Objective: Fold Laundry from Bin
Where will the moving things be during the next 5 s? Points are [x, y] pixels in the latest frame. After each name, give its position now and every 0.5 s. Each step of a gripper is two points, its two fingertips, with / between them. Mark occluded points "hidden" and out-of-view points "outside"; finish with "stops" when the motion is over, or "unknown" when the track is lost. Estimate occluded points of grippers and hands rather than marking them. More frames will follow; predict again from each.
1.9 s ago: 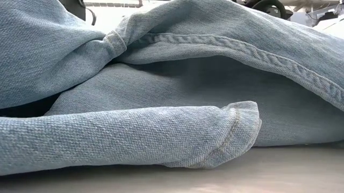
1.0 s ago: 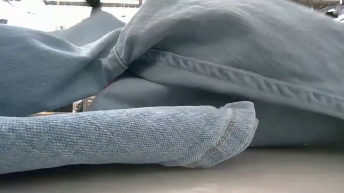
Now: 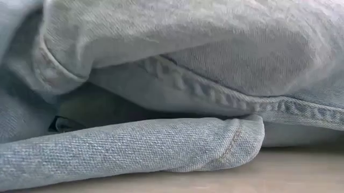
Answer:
light blue jeans: [156, 80] [156, 80] [158, 88] [153, 92] [148, 95] [148, 99] [148, 102] [149, 104] [157, 100] [163, 90] [155, 86]
robot's right gripper: [106, 70]/[111, 91] [32, 87]/[47, 108] [95, 129]/[95, 130] [166, 29]/[166, 30] [158, 68]/[160, 82] [152, 33]/[155, 63] [99, 71]/[114, 90] [70, 114]/[88, 124] [117, 80]/[118, 81] [168, 37]/[169, 38] [176, 16]/[176, 18]

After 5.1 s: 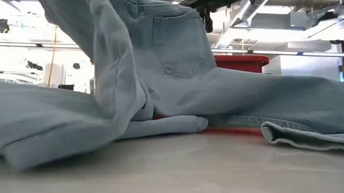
light blue jeans: [153, 86] [142, 90] [144, 91] [145, 92] [145, 92] [145, 91] [145, 88] [145, 81] [155, 82] [161, 84] [160, 87]
robot's left gripper: outside outside outside [114, 15]/outside [113, 42]/[109, 32] [103, 66]/[99, 65] [120, 64]/[120, 64] [166, 2]/[166, 2] outside outside [177, 37]/[177, 37]
robot's right gripper: [176, 16]/[177, 18] [191, 49]/[191, 51] [207, 47]/[207, 50] [202, 44]/[202, 46] [203, 41]/[203, 44] [202, 41]/[202, 44] [198, 32]/[198, 35] [205, 17]/[203, 25] [230, 25]/[218, 40] [292, 36]/[278, 49] outside/[320, 51]

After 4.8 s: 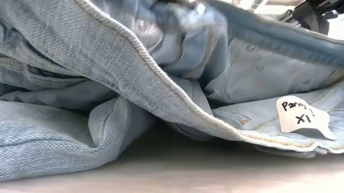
light blue jeans: [161, 85] [159, 91] [159, 91] [159, 91] [154, 93] [153, 94] [153, 94] [159, 95] [162, 88] [159, 73] [169, 85]
robot's left gripper: [188, 13]/[188, 12] [178, 51]/[178, 51] [178, 50]/[178, 50] [177, 49]/[177, 49] [177, 39]/[178, 27] outside outside [42, 80]/outside outside outside outside
robot's right gripper: outside/[321, 49] outside/[318, 67] outside/[343, 63] outside/[311, 86] [338, 90]/[323, 88] [341, 79]/[334, 78] [338, 74]/[332, 74] [330, 76]/[324, 76] [308, 39]/[304, 41] outside [227, 24]/[227, 26]

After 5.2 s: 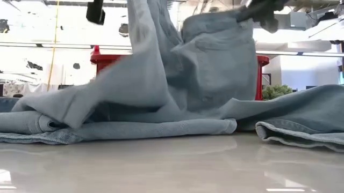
light blue jeans: [175, 91] [164, 88] [161, 80] [160, 73] [166, 86] [173, 88] [175, 88] stops
robot's left gripper: outside outside outside outside outside outside outside outside outside [196, 0]/[196, 0] [196, 3]/outside
robot's right gripper: [237, 30]/[238, 32] [215, 28]/[215, 30] [209, 11]/[209, 13] outside [197, 8]/[197, 10] [193, 17]/[194, 19] [191, 6]/[191, 9] outside outside/[193, 1] outside/[190, 5] outside/[184, 11]

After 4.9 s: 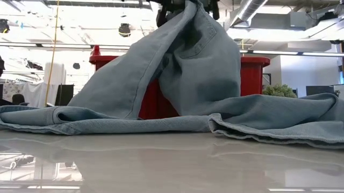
light blue jeans: [175, 87] [175, 84] [220, 62] [288, 70] [288, 67] [253, 56] [172, 59] [169, 46] [134, 62] [126, 62] [133, 47]
robot's left gripper: [196, 3]/[196, 2] outside outside outside outside outside outside outside outside outside outside
robot's right gripper: outside/[184, 11] outside outside outside outside outside outside outside outside outside outside

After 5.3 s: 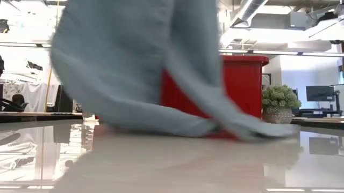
light blue jeans: [137, 38] [103, 33] [92, 32] [121, 28] [131, 27] [207, 29] [133, 32] [110, 32] [107, 32] [102, 32] [99, 32]

